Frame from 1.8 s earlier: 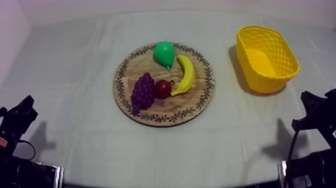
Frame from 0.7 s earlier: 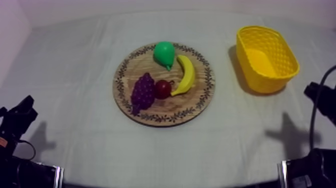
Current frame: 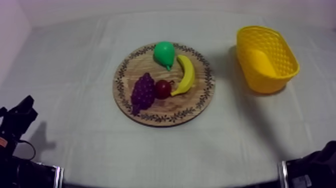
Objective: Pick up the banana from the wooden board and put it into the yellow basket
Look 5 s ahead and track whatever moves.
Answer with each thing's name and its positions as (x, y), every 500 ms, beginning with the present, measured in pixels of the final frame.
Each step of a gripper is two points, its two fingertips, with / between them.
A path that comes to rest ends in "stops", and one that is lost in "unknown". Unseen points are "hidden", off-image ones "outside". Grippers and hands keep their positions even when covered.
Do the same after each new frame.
robot's right gripper: outside outside (188, 22)/(188, 22) (190, 32)/(190, 32) (171, 38)/(206, 34) (171, 45)/(208, 40) (170, 53)/(206, 46) (170, 65)/(204, 58) (172, 72)/(203, 64) (173, 74)/(202, 66) (180, 72)/(199, 67)

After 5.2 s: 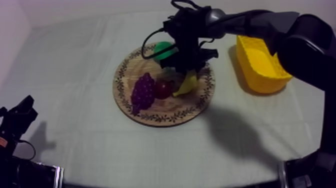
yellow banana: (188, 77) (190, 69) (204, 41) (228, 21) (248, 31) (267, 40) (272, 50) (270, 54) (268, 57) (267, 60) (265, 63)
robot's right gripper: (182, 74)/(196, 70) (183, 74)/(195, 70) (192, 34)/(206, 30) outside (272, 14)/(284, 14) (271, 34)/(283, 33) (263, 49)/(275, 48) (261, 53)/(273, 52) (255, 51)/(280, 50) (251, 50)/(281, 50) (263, 17)/(294, 19)

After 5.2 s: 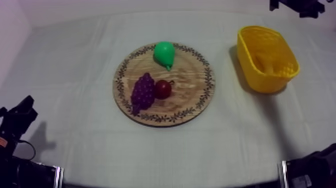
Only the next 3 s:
robot's right gripper: (269, 9)/(300, 14) (278, 40)/(312, 41) (288, 86)/(317, 81) (287, 105)/(313, 99) (301, 100)/(308, 99) (302, 95)/(303, 95) (302, 94)/(303, 94)

